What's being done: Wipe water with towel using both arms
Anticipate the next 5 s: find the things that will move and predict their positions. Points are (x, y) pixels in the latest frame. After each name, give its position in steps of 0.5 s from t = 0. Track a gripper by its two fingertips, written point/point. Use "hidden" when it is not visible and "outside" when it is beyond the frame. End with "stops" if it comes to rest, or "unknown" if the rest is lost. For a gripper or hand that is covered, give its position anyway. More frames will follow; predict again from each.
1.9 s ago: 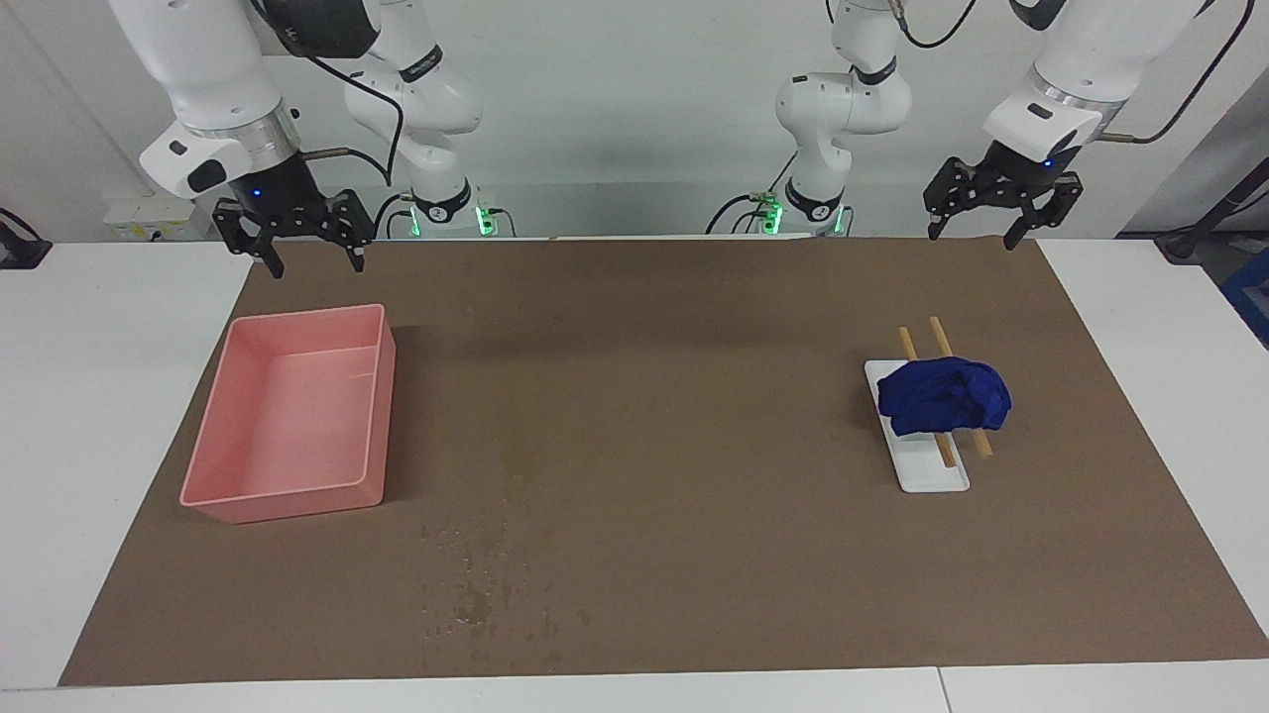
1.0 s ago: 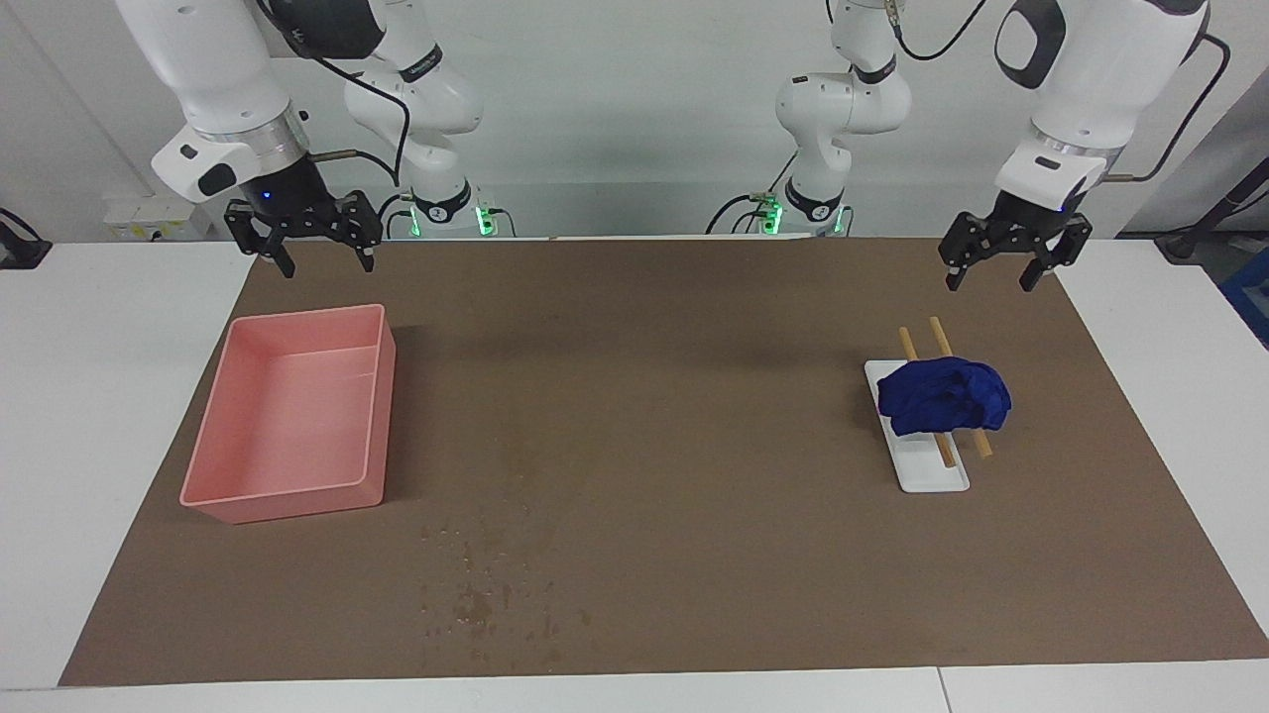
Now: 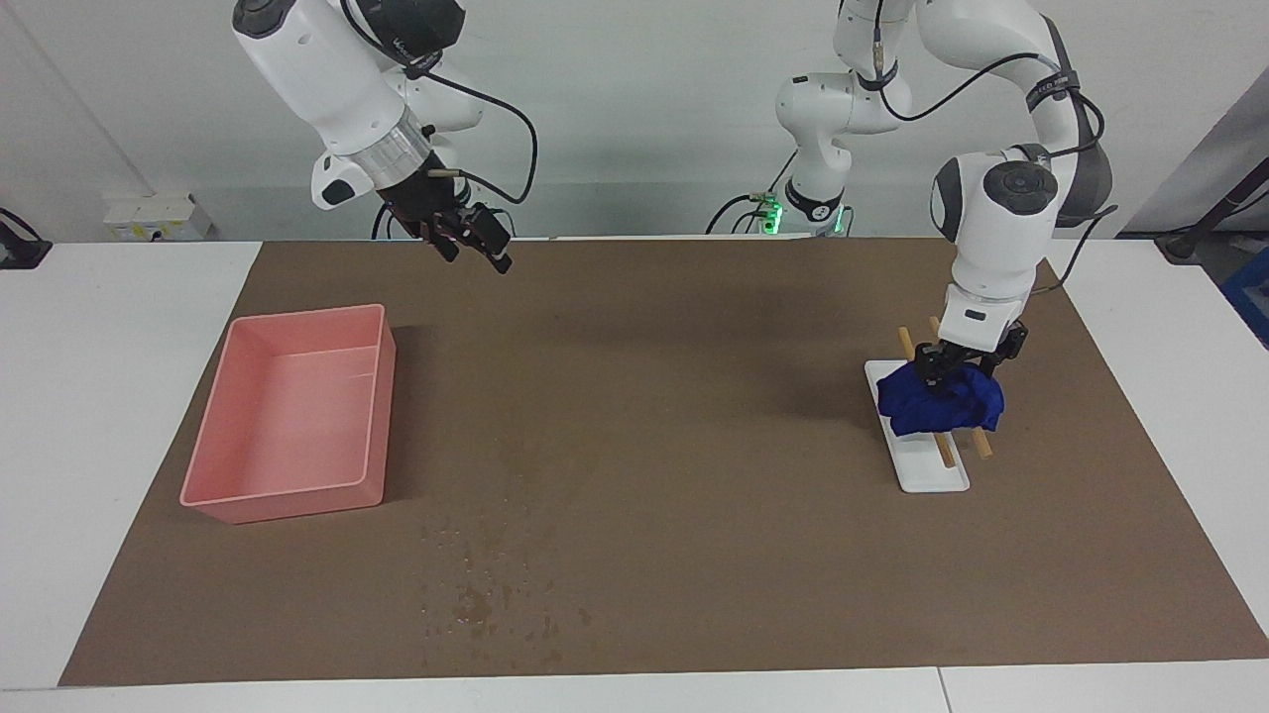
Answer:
blue towel: (940, 398) (940, 398) (902, 392) (780, 358) (681, 331) (599, 293) (597, 292) (596, 292) (592, 287) (551, 277) (518, 292)
robot's left gripper: (936, 391)/(986, 376) (965, 382)/(974, 379) (926, 365)/(930, 362) (808, 328)/(807, 323) (669, 281)/(669, 275) (600, 244)/(600, 239) (589, 236)/(588, 232) (590, 239)/(589, 235) (593, 240)/(592, 233) (667, 277)/(659, 247) (754, 312)/(769, 289)
robot's right gripper: (455, 257)/(504, 268) (481, 249)/(529, 260) (480, 248)/(528, 259) (476, 250)/(525, 260) (531, 247)/(558, 268) (593, 250)/(610, 279) (592, 257)/(606, 289) (597, 272)/(608, 288) (603, 278)/(605, 281) (564, 268)/(564, 268) (516, 276)/(516, 276)

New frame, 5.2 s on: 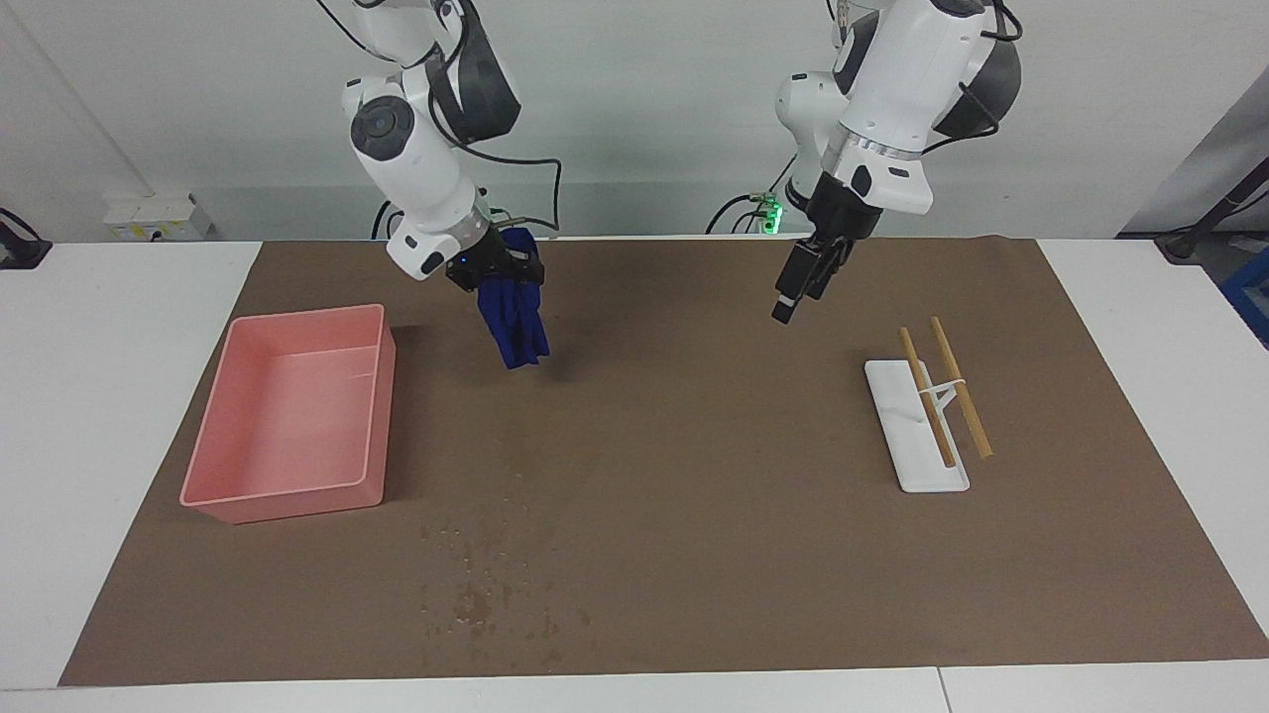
blue towel: (514, 303) (507, 360) (506, 390) (515, 438) (521, 464) (504, 495) (475, 510) (420, 501) (337, 450) (265, 417) (305, 456)
robot's left gripper: (788, 321)/(819, 299) (876, 277)/(945, 270) (932, 247)/(1005, 247) (924, 238)/(994, 241) (935, 240)/(1001, 244) (947, 241)/(1015, 245) (936, 240)/(1005, 246) stops
robot's right gripper: (510, 297)/(510, 297) (504, 365)/(504, 365) (501, 406)/(501, 406) (516, 461)/(516, 461) (524, 495)/(524, 495) (498, 510)/(498, 510) (468, 529)/(468, 529) (387, 492)/(387, 492) (265, 401)/(265, 401) (221, 401)/(255, 385) (221, 365)/(295, 336)

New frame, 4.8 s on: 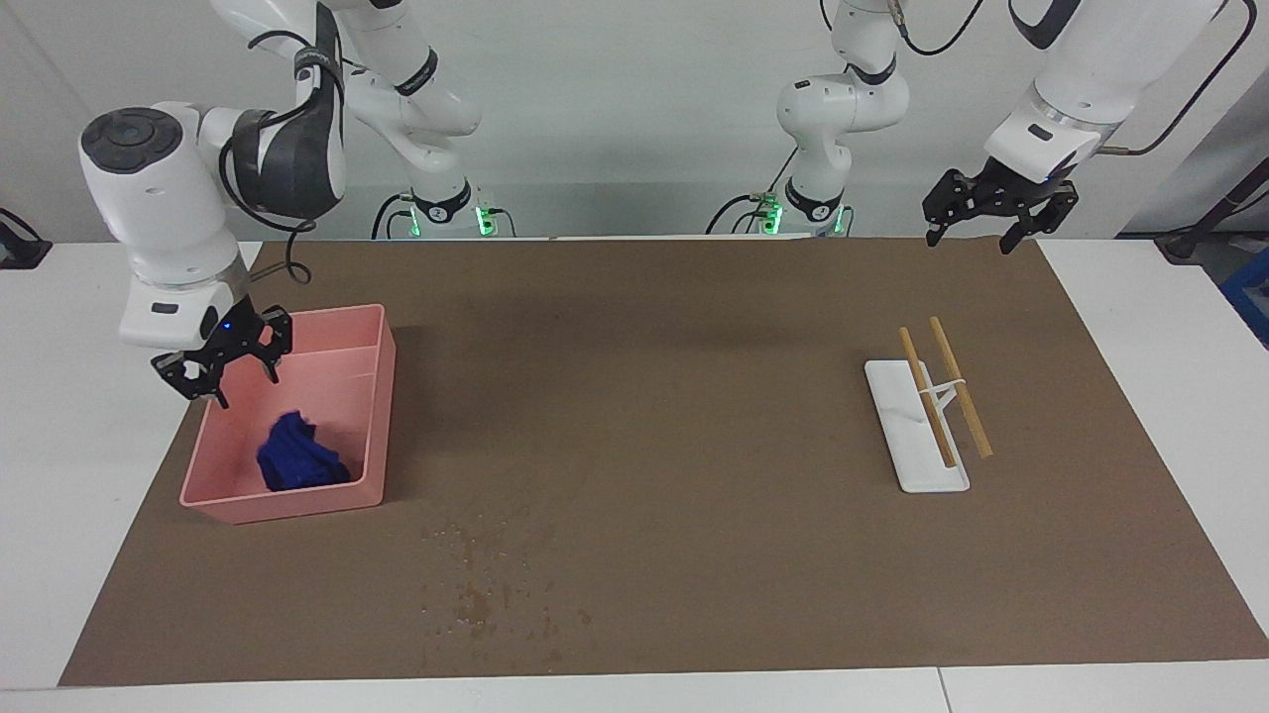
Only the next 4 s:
robot's right gripper: (223, 389)/(290, 358) (253, 300)/(329, 280) (309, 232)/(381, 223) (326, 246)/(399, 236) (342, 274)/(413, 265) (336, 278)/(407, 270) (324, 279)/(395, 272) (322, 279)/(392, 273) (303, 281)/(375, 278)

